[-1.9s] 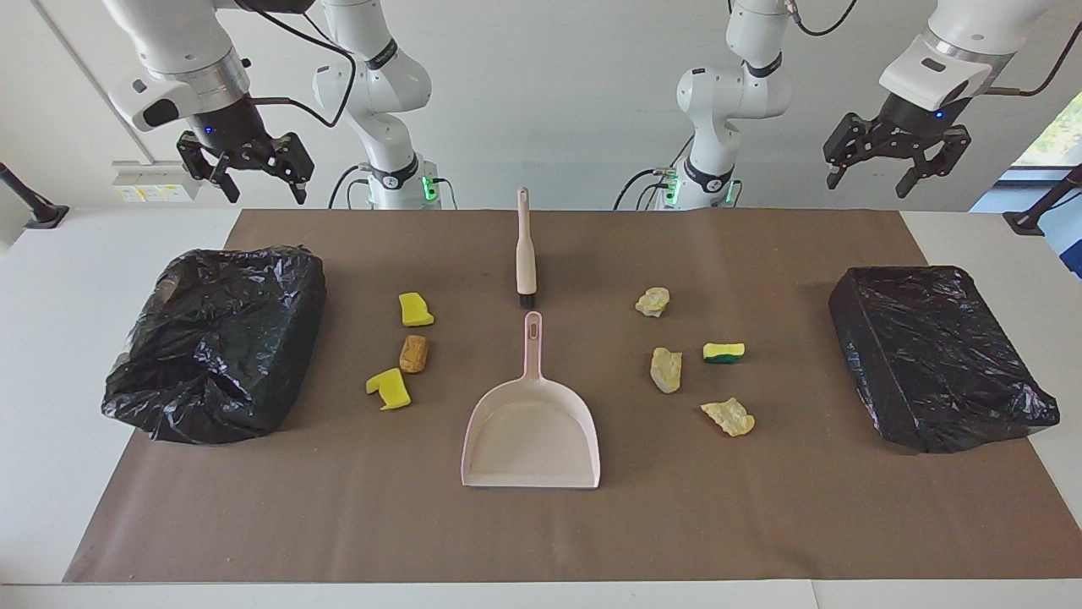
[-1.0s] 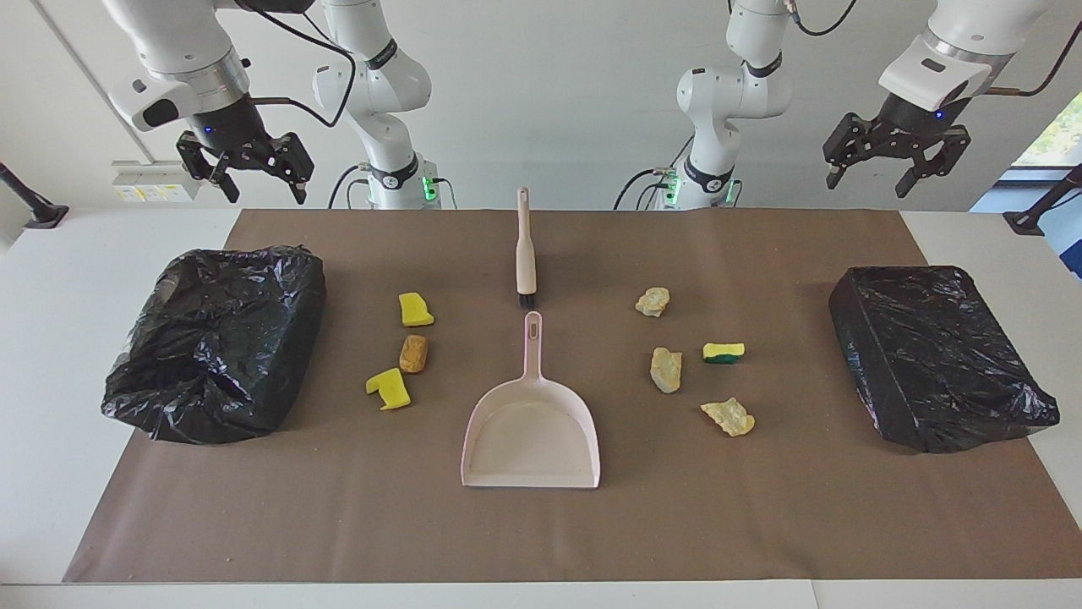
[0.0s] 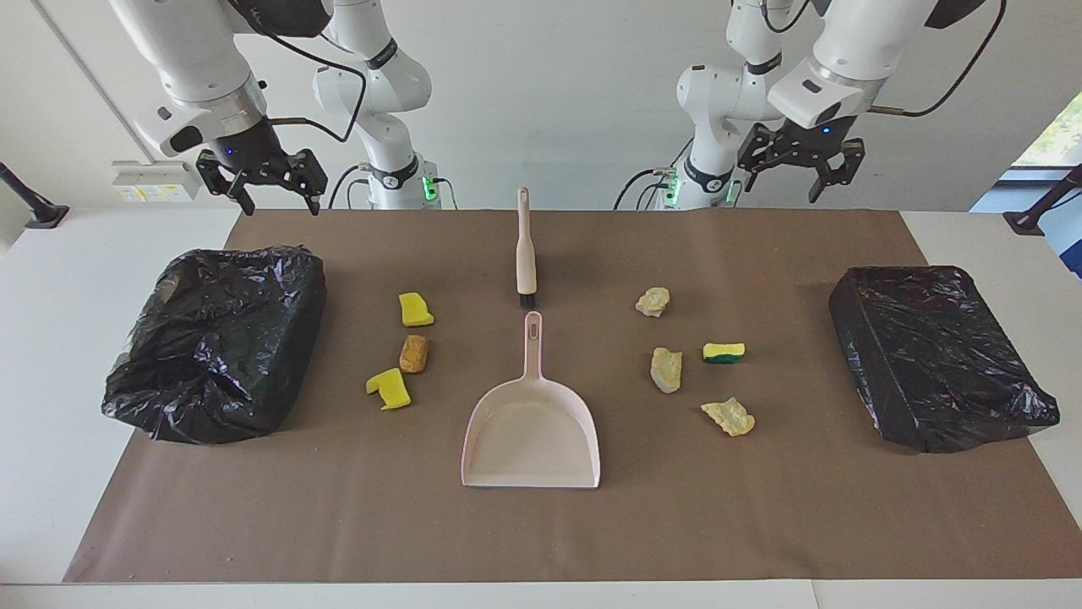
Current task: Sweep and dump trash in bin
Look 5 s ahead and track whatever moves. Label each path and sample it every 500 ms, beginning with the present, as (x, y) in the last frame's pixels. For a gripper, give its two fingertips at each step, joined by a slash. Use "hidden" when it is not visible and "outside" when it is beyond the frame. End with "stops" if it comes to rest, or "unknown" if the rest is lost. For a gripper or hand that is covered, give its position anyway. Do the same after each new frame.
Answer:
pink dustpan: (531, 423) (531, 423) (531, 423) (531, 423) (531, 423) (531, 425) (511, 414) (483, 388) (502, 336) (535, 330) (547, 333)
pink hand brush: (526, 255) (526, 255) (526, 255) hidden hidden hidden hidden (629, 300) (715, 290) (733, 271) (687, 275)
left gripper: (250, 213)/(316, 213) (346, 299)/(409, 299) (446, 357)/(502, 362) (503, 365)/(556, 370) (505, 360)/(553, 360) (517, 359)/(536, 359) (472, 348)/(490, 345) (417, 332)/(434, 325) (421, 310)/(431, 300) (462, 308)/(471, 296) (476, 309)/(484, 298)
right gripper: (747, 191)/(811, 201) (616, 208)/(670, 211) (531, 201)/(580, 208) (504, 203)/(548, 206) (512, 216)/(536, 216) (516, 217)/(533, 217) (554, 231)/(571, 231) (613, 253)/(630, 253) (685, 246)/(702, 242) (691, 239)/(707, 232) (648, 248)/(663, 240)

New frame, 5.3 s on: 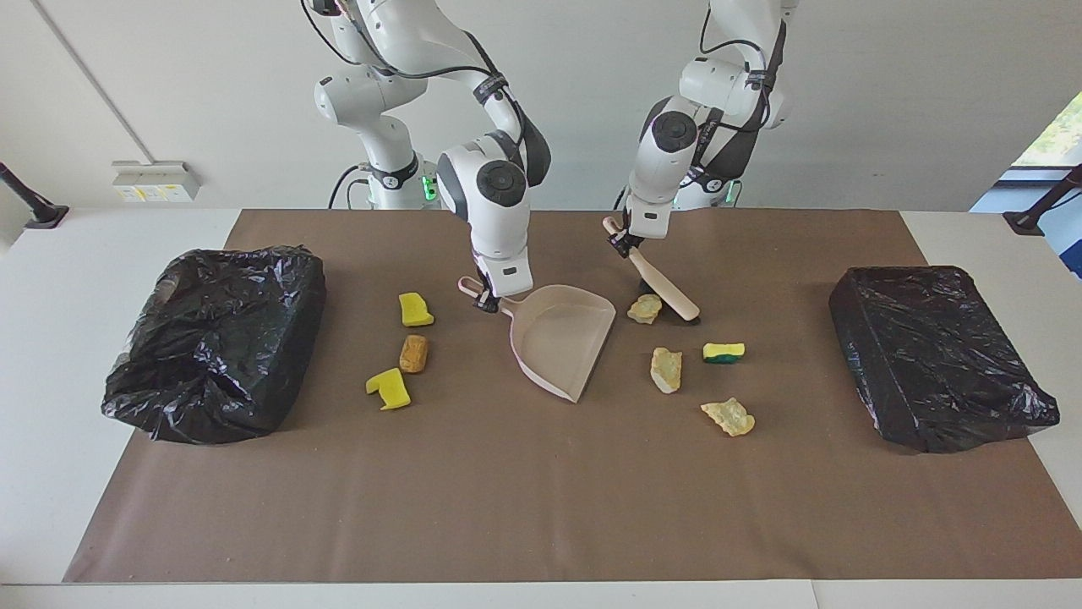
pink dustpan: (555, 335) (549, 332) (534, 327) stops
pink hand brush: (658, 277) (634, 304) (585, 296) (567, 294) (568, 291) (682, 333) (776, 356) (752, 383) (680, 362) (599, 316) (602, 304)
small croissant piece: (644, 308) (612, 335) (557, 323) (538, 320) (534, 321) (536, 322) (538, 323) (538, 323) (537, 323) (531, 318) (521, 315)
oblong pale bread piece: (666, 369) (663, 376) (659, 376) (659, 376) (659, 376) (659, 376) (659, 376) (655, 374) (619, 359) (567, 317) (547, 307)
jagged pale bread piece: (729, 416) (729, 416) (729, 416) (729, 416) (729, 416) (729, 416) (729, 416) (719, 413) (637, 388) (549, 353) (524, 349)
left gripper: (484, 310)/(492, 299) (480, 306)/(489, 296) (470, 293)/(479, 281) stops
right gripper: (620, 254)/(636, 245) (610, 267)/(627, 262) (593, 255)/(610, 257) (577, 252)/(594, 255) (583, 249)/(600, 252) (681, 280)/(698, 282) (759, 305)/(776, 303) (743, 330)/(760, 330) (690, 314)/(707, 317) (622, 277)/(637, 282) (622, 261)/(637, 266)

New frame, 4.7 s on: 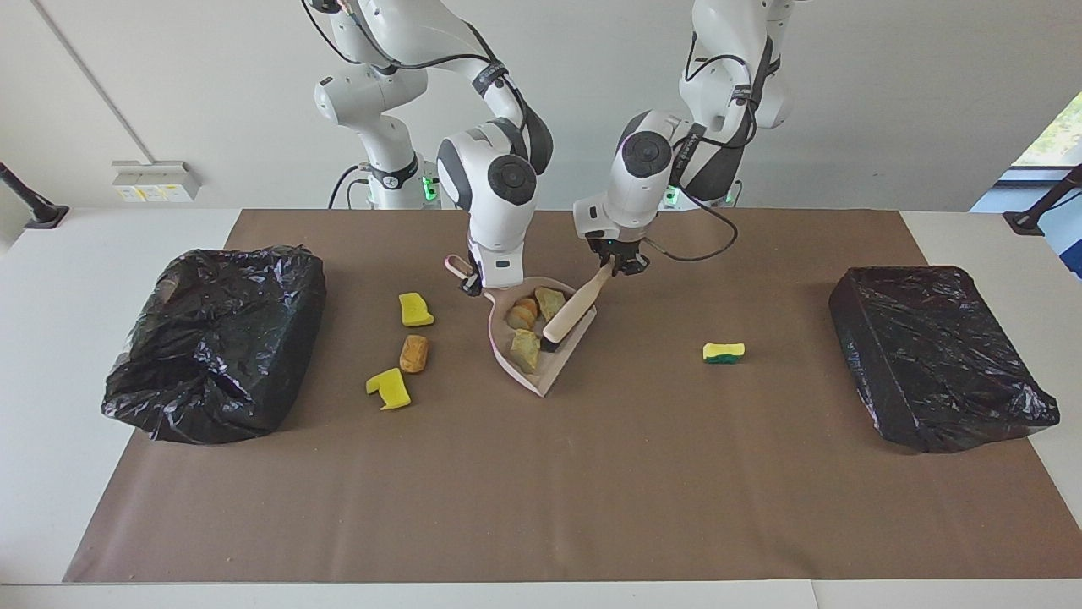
pink dustpan: (534, 328) (534, 328) (537, 322) (543, 314) (550, 305) (552, 301) (549, 300) (544, 297) (536, 300) (500, 302) (380, 299)
pink hand brush: (576, 306) (613, 303) (709, 298) (753, 291) (748, 320) (699, 327) (629, 297) (592, 282) (602, 285) (616, 289) (587, 268)
small croissant piece: (522, 313) (521, 316) (524, 315) (530, 309) (535, 299) (537, 294) (535, 293) (531, 290) (522, 294) (485, 297) (366, 292)
oblong pale bread piece: (551, 304) (545, 307) (546, 304) (550, 297) (557, 286) (559, 282) (557, 281) (553, 278) (544, 282) (510, 284) (395, 279)
jagged pale bread piece: (524, 348) (524, 350) (536, 347) (545, 340) (551, 328) (550, 323) (547, 322) (541, 320) (533, 323) (495, 326) (364, 324)
yellow and green sponge: (724, 352) (724, 352) (724, 352) (724, 352) (714, 352) (671, 345) (601, 318) (565, 301) (553, 301) (519, 304) (400, 302)
left gripper: (468, 294)/(477, 283) (468, 294)/(477, 283) (470, 299)/(478, 285) (477, 297)/(484, 283) (487, 286)/(493, 273) (490, 277)/(496, 263) (488, 273)/(494, 260) (485, 271)/(491, 258) (474, 278)/(481, 264) (433, 276)/(443, 264) (304, 259)/(317, 250)
right gripper: (602, 267)/(617, 272) (631, 258)/(647, 264) (695, 249)/(711, 246) (724, 250)/(741, 244) (720, 280)/(737, 275) (691, 281)/(708, 281) (640, 258)/(655, 261) (610, 240)/(625, 245) (613, 241)/(629, 245) (616, 244)/(633, 245) (579, 225)/(596, 225)

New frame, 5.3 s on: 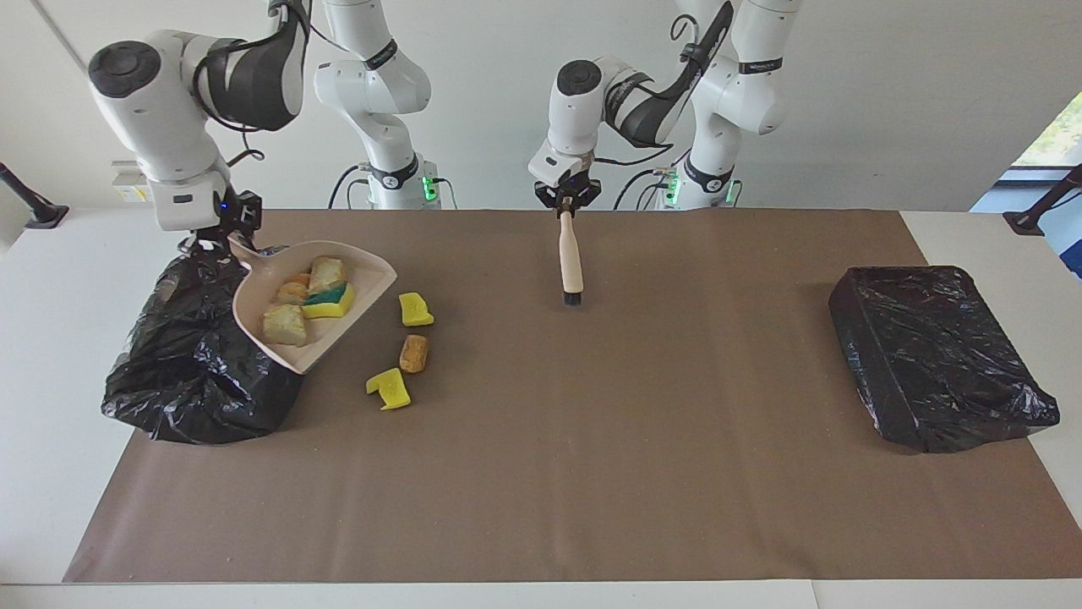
pink dustpan: (308, 298) (188, 294) (178, 302) (175, 292) (164, 254) (248, 270) (355, 321) (463, 380) (534, 417) (562, 422) (570, 421)
pink hand brush: (570, 255) (550, 230) (546, 236) (544, 232) (544, 232) (544, 232) (544, 232) (544, 232) hidden hidden hidden
small croissant piece: (294, 289) (175, 284) (195, 300) (244, 307) stops
oblong pale bread piece: (326, 276) (210, 271) (239, 277) (277, 276) (277, 276) hidden (277, 276) stops
jagged pale bread piece: (284, 323) (181, 316) (216, 331) (258, 335) stops
yellow and green sponge: (328, 301) (215, 296) (246, 311) (271, 313) (265, 311) hidden (265, 311) stops
left gripper: (227, 249)/(242, 242) (89, 262)/(99, 250) (95, 289)/(102, 272) (92, 278)/(99, 261) (60, 218)/(69, 201) (162, 217)/(177, 208) (306, 255)/(325, 251) (442, 309)/(462, 308) (523, 348)/(543, 348) (547, 355)/(570, 355) (535, 335)/(580, 332)
right gripper: (556, 213)/(573, 213) (536, 195)/(553, 195) (533, 201)/(552, 200) (529, 210)/(560, 209) (561, 237)/(612, 241) (687, 228)/(751, 240) (795, 199)/(868, 214) (830, 189)/(905, 204) (836, 188)/(911, 203) (840, 182)/(915, 196) (846, 179)/(921, 191)

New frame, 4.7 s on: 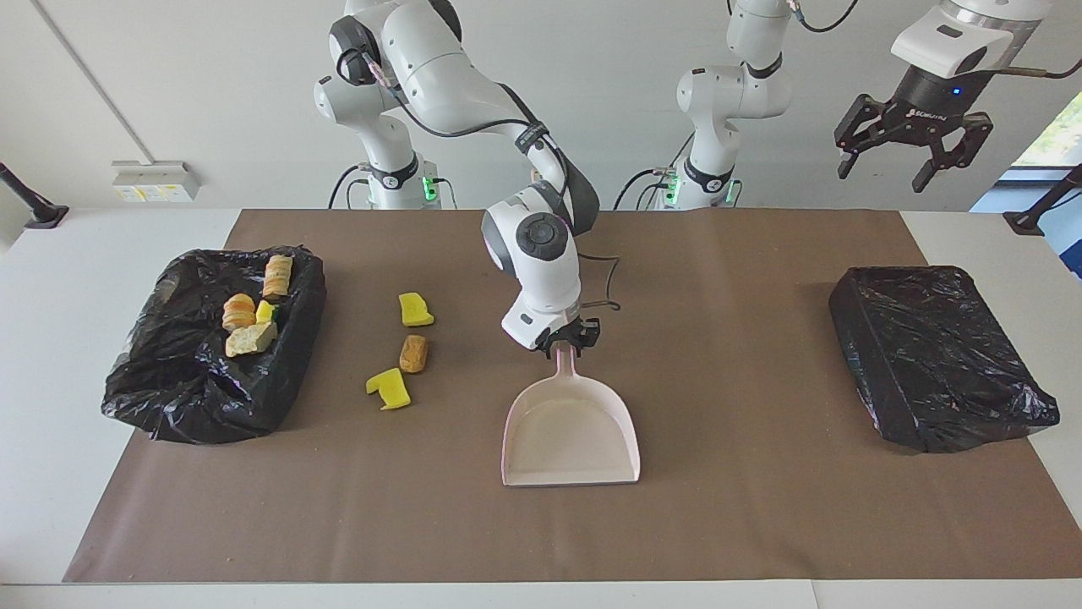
pink dustpan: (570, 421) (570, 421) (570, 421) (570, 421) (570, 421) (570, 421) (570, 421) (570, 421) (563, 426) (568, 415) (570, 382)
pink hand brush: hidden hidden (544, 232) (544, 232) (544, 232) (544, 232) (497, 260) (449, 289) (397, 332) (364, 371) (414, 356)
brown bread roll: (412, 354) (412, 354) (412, 354) (412, 354) (412, 354) (412, 354) (412, 354) (412, 354) (412, 354) (412, 354) (435, 339)
notched yellow sponge piece: (389, 389) (389, 389) (389, 389) (389, 389) (389, 389) (389, 389) (389, 389) (389, 389) (389, 389) (387, 387) (435, 369)
left gripper: (551, 355)/(576, 355) (527, 300)/(579, 296) (521, 220)/(570, 212) (524, 195)/(564, 189) (528, 196)/(554, 192) (529, 200)/(544, 198) (484, 220)/(500, 219) (439, 240)/(456, 240) (390, 280)/(407, 280) (353, 324)/(370, 322) (401, 308)/(418, 305)
right gripper: (842, 178)/(916, 191) (846, 179)/(922, 191) (824, 186)/(900, 200) (743, 224)/(815, 242) (632, 283)/(692, 299) (550, 323)/(604, 336) (548, 338)/(596, 347) (546, 353)/(588, 358) (561, 359)/(580, 360) (594, 344)/(611, 350) (629, 337)/(640, 347)

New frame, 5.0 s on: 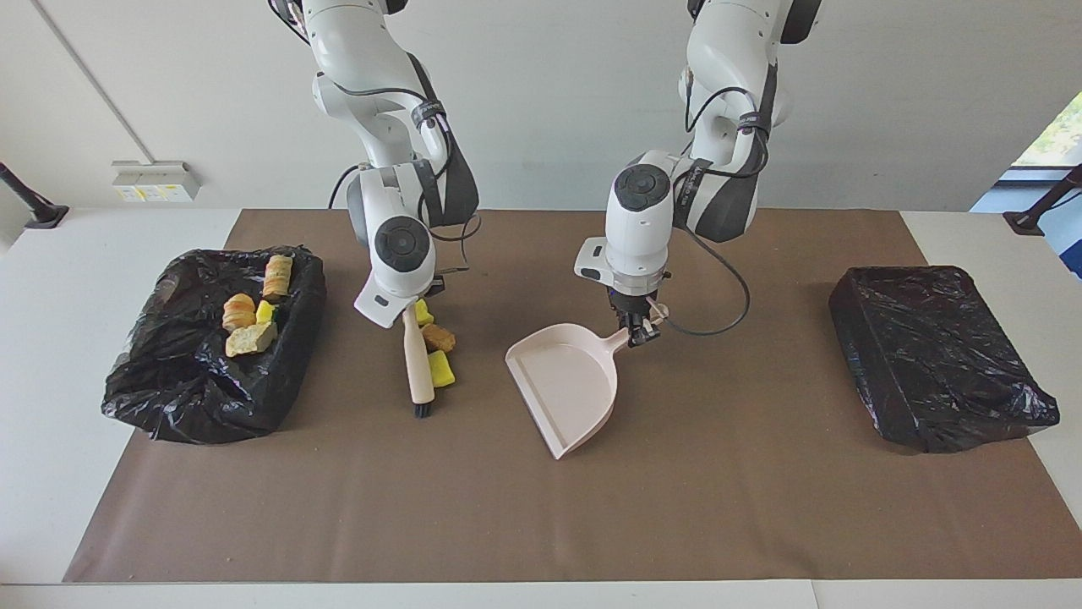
pink dustpan: (570, 381) (568, 350) (564, 338) (563, 333) (563, 335) (565, 339) (565, 340) (567, 340) (586, 334) (596, 309) (597, 295)
pink hand brush: (416, 355) (371, 336) (403, 320) (470, 314) (515, 309) (460, 322) (485, 349) (515, 323) (464, 285) (495, 280) (535, 280)
small yellow sponge piece: (414, 310) (414, 310) (425, 308) (485, 300) (506, 289) (509, 288) (509, 288) (509, 288) (511, 287) (527, 284) (562, 284)
brown bread roll: (436, 338) (436, 338) (444, 338) (502, 334) (556, 332) (556, 335) (558, 336) (562, 333) (578, 327) (587, 305) (601, 290)
notched yellow sponge piece: (436, 369) (424, 370) (430, 372) (473, 380) (525, 365) (534, 372) (547, 373) (564, 366) (573, 359) (582, 334) (587, 319)
left gripper: (402, 308)/(419, 304) (366, 288)/(383, 288) (399, 278)/(416, 278) (458, 271)/(475, 269) (495, 260)/(512, 257) (439, 272)/(456, 269) (462, 303)/(479, 298) (494, 279)/(511, 274) (460, 238)/(477, 238) (490, 235)/(507, 235) (527, 237)/(544, 235)
right gripper: (631, 337)/(641, 347) (635, 322)/(642, 334) (630, 316)/(635, 329) (627, 313)/(632, 326) (628, 313)/(633, 326) (631, 311)/(638, 325) (632, 311)/(639, 325) (634, 312)/(641, 326) (650, 315)/(653, 329) (655, 293)/(659, 308) (654, 278)/(657, 293)

